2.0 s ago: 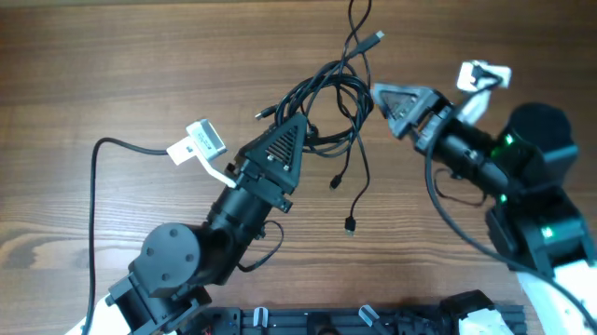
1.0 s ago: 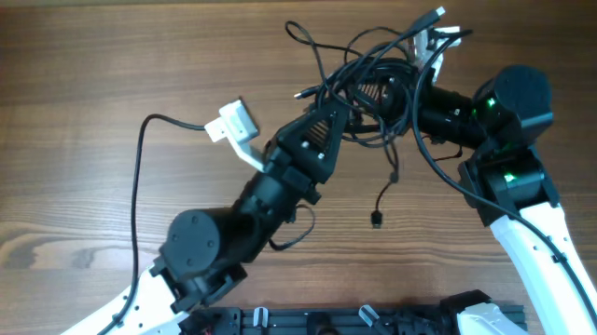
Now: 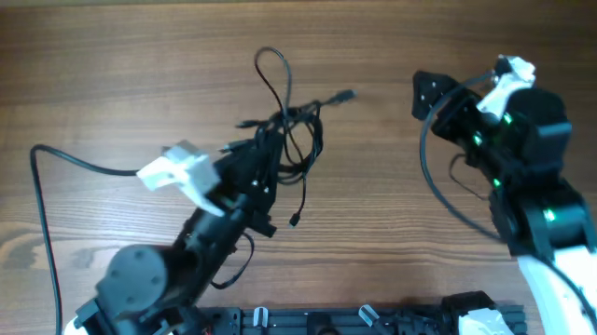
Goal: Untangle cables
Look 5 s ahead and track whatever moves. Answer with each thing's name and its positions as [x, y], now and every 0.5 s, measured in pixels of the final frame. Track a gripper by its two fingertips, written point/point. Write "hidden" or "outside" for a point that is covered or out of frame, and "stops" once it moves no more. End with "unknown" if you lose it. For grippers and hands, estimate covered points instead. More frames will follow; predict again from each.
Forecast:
thick coiled black cable: [290, 138] [278, 191] [282, 196] [287, 201] [291, 207] [310, 208] [307, 190] [285, 154] [344, 128] [357, 121] [365, 126]
thin black cable: [287, 126] [306, 188] [317, 189] [329, 190] [340, 191] [352, 191] [343, 190] [315, 177] [359, 158] [366, 163] [359, 156]
robot's left gripper: [281, 134]/[281, 135] [280, 177]/[280, 177] [328, 221]/[328, 222] [284, 203]/[285, 204] [280, 206]/[280, 206] [323, 204]/[323, 204] [312, 194]/[312, 194] [270, 141]/[270, 141] [320, 116]/[320, 115] [356, 116]/[356, 116] [363, 120]/[363, 120]
robot's right gripper: [419, 78]/[459, 96] [409, 150]/[457, 143] [389, 178]/[433, 150] [395, 149]/[440, 126] [365, 195]/[379, 138] [355, 117]/[382, 95] [413, 111]/[468, 107] [386, 169]/[429, 135] [386, 160]/[400, 159] [381, 143]/[384, 145] [381, 132]/[386, 134]

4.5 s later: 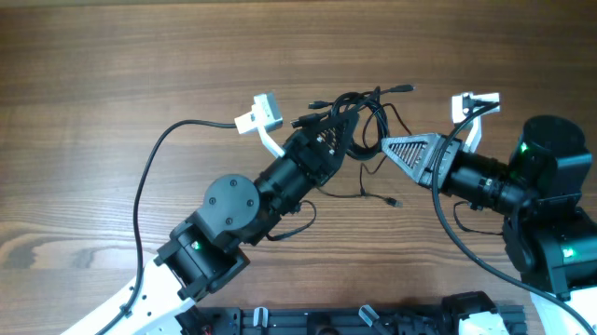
thick coiled black cable: [357, 121] [365, 126] [373, 132] [375, 112] [373, 116] [358, 151] [371, 163] [373, 170] [366, 173] [343, 147] [351, 145]
thin black cable: [366, 163] [359, 156] [352, 150] [347, 147] [351, 158] [347, 179] [359, 175] [362, 181] [359, 184] [344, 176] [348, 179]
robot's left gripper: [356, 116]/[356, 116] [363, 120]/[363, 120] [302, 128]/[333, 120] [318, 138]/[347, 131] [366, 118]/[366, 117] [347, 145]/[348, 145] [360, 154]/[360, 155] [362, 152]/[362, 152] [352, 149]/[352, 149] [304, 118]/[304, 118] [340, 136]/[340, 136]
robot's right gripper: [381, 143]/[384, 145] [381, 132]/[386, 134] [390, 132]/[391, 131] [395, 105]/[396, 104] [390, 110]/[393, 107] [383, 152]/[424, 116] [383, 163]/[411, 128] [392, 167]/[394, 165] [381, 183]/[383, 181] [374, 187]/[398, 148] [376, 160]/[396, 125]

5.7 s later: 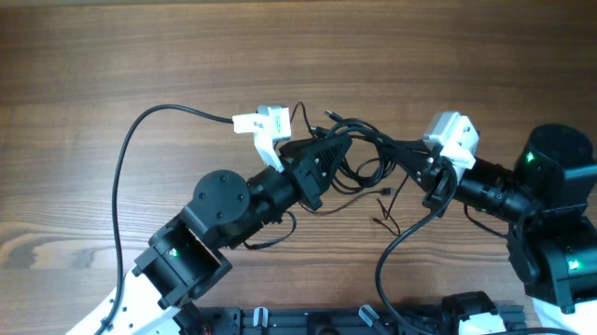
thick coiled black cable: [360, 152] [343, 155] [317, 152] [320, 146] [351, 151] [361, 155] [354, 155] [339, 156] [347, 154] [354, 153] [354, 154]
thin black cable: [354, 183] [338, 184] [329, 192] [329, 189] [340, 184] [346, 182] [344, 183] [343, 199] [348, 195] [351, 191] [352, 190]
robot's left gripper: [347, 137]/[347, 137] [329, 127]/[329, 127] [286, 136]/[287, 136] [291, 134]/[291, 134] [340, 139]/[340, 139] [356, 134]/[356, 134] [342, 126]/[342, 126] [310, 132]/[310, 132] [325, 128]/[325, 128] [339, 128]/[339, 128] [336, 133]/[336, 133]
robot's right gripper: [386, 148]/[386, 147] [369, 186]/[369, 185] [368, 168]/[369, 163] [372, 172]/[405, 125] [369, 162]/[380, 136] [371, 155]/[378, 140] [368, 163]/[368, 162] [376, 198]/[376, 197] [374, 179]/[387, 150] [371, 148]/[371, 148] [389, 152]/[390, 152]

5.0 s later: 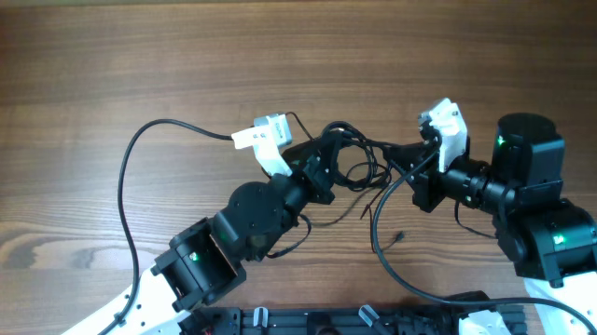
thick coiled black cable: [355, 154] [340, 144] [338, 146] [350, 150] [358, 149] [348, 145] [336, 139] [342, 142] [345, 147] [332, 157] [331, 149]
thin black cable: [353, 191] [339, 185] [334, 179] [343, 176] [351, 177] [353, 180] [352, 176] [349, 173] [345, 173] [330, 183] [328, 178]
robot's left gripper: [335, 132]/[336, 132] [316, 122]/[316, 122] [316, 126]/[316, 126] [338, 136]/[338, 136] [358, 129]/[359, 129] [313, 120]/[313, 120] [290, 120]/[290, 120] [304, 122]/[304, 122] [342, 128]/[342, 128] [318, 141]/[318, 141] [314, 127]/[314, 127]
robot's right gripper: [388, 152]/[389, 152] [376, 166]/[406, 141] [361, 181]/[375, 144] [363, 168]/[374, 144] [369, 156]/[370, 154] [376, 159]/[376, 158] [396, 142]/[417, 134] [374, 162]/[404, 132] [369, 155]/[398, 127] [386, 136]/[423, 122] [374, 179]/[404, 145]

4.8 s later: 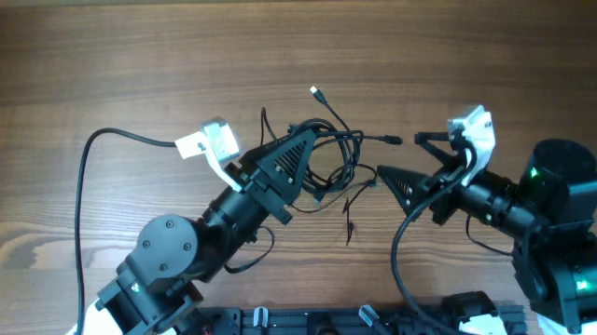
thick coiled black cable: [328, 153] [338, 141] [358, 133] [337, 129] [252, 123] [245, 136] [332, 140] [336, 152] [340, 164] [347, 171] [354, 179]
thin black cable: [326, 181] [332, 174] [345, 164] [344, 153] [336, 141] [261, 167] [312, 163] [320, 166] [328, 169] [337, 173] [345, 177]
robot's left gripper: [311, 132]/[311, 132] [320, 123]/[320, 123] [346, 113]/[346, 113] [353, 115]/[353, 116] [223, 106]/[223, 106] [219, 112]/[219, 112] [327, 114]/[327, 114] [347, 142]/[347, 142] [344, 150]/[344, 150] [345, 150]/[345, 150] [368, 165]/[368, 166]
robot's right gripper: [380, 167]/[415, 138] [373, 181]/[403, 147] [377, 161]/[410, 139] [382, 131]/[420, 125] [421, 123]/[472, 134] [376, 150]/[418, 129] [372, 167]/[407, 130] [388, 147]/[434, 123] [418, 133]/[474, 124] [376, 208]/[407, 147] [372, 180]/[372, 179]

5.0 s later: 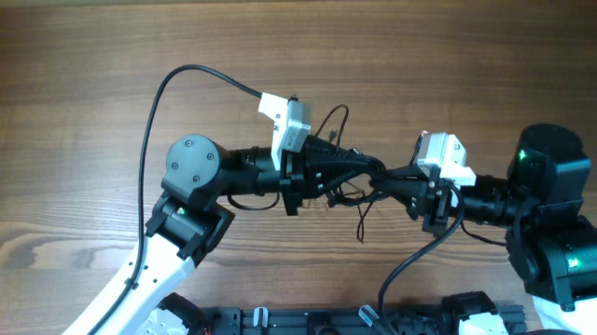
thick coiled black cable: [354, 179] [371, 140] [378, 119] [371, 131] [364, 144] [363, 172] [348, 157] [343, 179] [367, 198] [368, 189] [370, 168]
thin black cable: [345, 177] [360, 161] [367, 153] [359, 161] [351, 169] [352, 181] [349, 178] [344, 175] [357, 177] [361, 172] [363, 167]
robot's left gripper: [368, 165]/[368, 166] [327, 121]/[334, 130] [354, 137]/[362, 156] [330, 120]/[346, 138] [356, 139]/[356, 139] [340, 177]/[340, 177] [345, 180]/[345, 180] [319, 183]/[320, 183] [357, 199]/[357, 199] [344, 168]/[345, 169] [352, 170]/[352, 170]
robot's right gripper: [372, 180]/[372, 179] [394, 132]/[395, 132] [384, 129]/[385, 128] [383, 127]/[384, 126] [378, 138]/[387, 126] [388, 135]/[432, 97] [387, 166]/[416, 141] [388, 160]/[432, 113] [381, 197]/[411, 142] [375, 212]/[399, 153] [401, 157]/[453, 121]

